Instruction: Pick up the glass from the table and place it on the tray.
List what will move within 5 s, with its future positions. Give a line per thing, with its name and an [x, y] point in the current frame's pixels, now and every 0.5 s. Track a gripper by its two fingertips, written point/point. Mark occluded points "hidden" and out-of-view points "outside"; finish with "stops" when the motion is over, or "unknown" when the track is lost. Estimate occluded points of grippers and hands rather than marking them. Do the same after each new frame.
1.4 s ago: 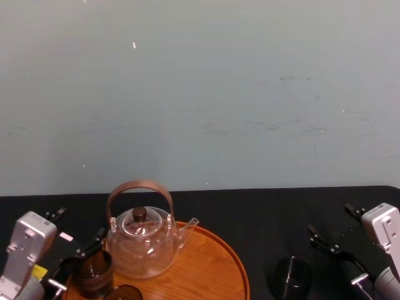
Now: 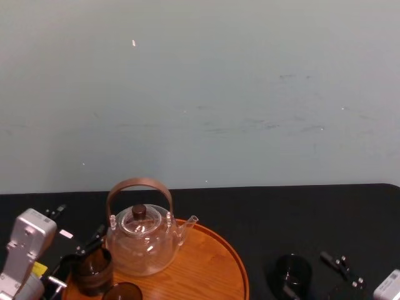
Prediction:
right gripper: [285, 288]/[323, 255] [273, 296]/[309, 279] outside outside outside outside outside outside outside outside outside

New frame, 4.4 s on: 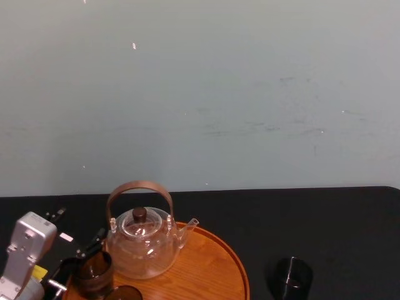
right gripper: outside outside outside outside outside outside outside [183, 299]/[206, 299] [195, 299]/[222, 298] outside outside

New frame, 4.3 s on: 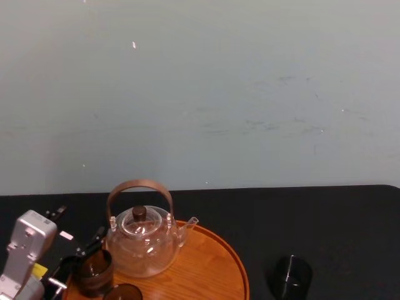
dark tinted glass: [292, 280] [292, 280] [292, 280] [292, 280] [292, 280] [292, 280] [292, 279] [291, 279] [289, 277] [281, 271] [267, 268]
right gripper: outside outside outside [270, 282]/[304, 259] [268, 281]/[301, 259] [269, 281]/[301, 259] [269, 280]/[300, 260] [270, 279]/[299, 261] [268, 279]/[297, 260] [261, 275]/[288, 251] [248, 274]/[274, 248]

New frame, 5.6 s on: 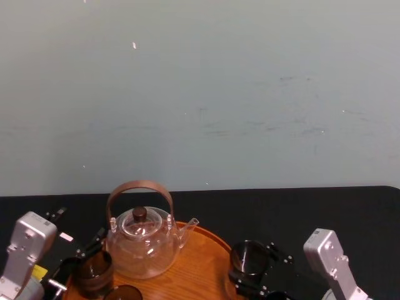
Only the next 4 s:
dark tinted glass: [248, 266] [233, 264] [217, 267] [211, 271] [210, 273] stops
right gripper: [230, 273]/[256, 245] [216, 272]/[241, 244] [201, 275]/[223, 246] [195, 278]/[217, 248] [194, 280]/[217, 247] [198, 273]/[224, 234] [240, 260]/[268, 226] [264, 266]/[294, 235] [288, 272]/[319, 244]

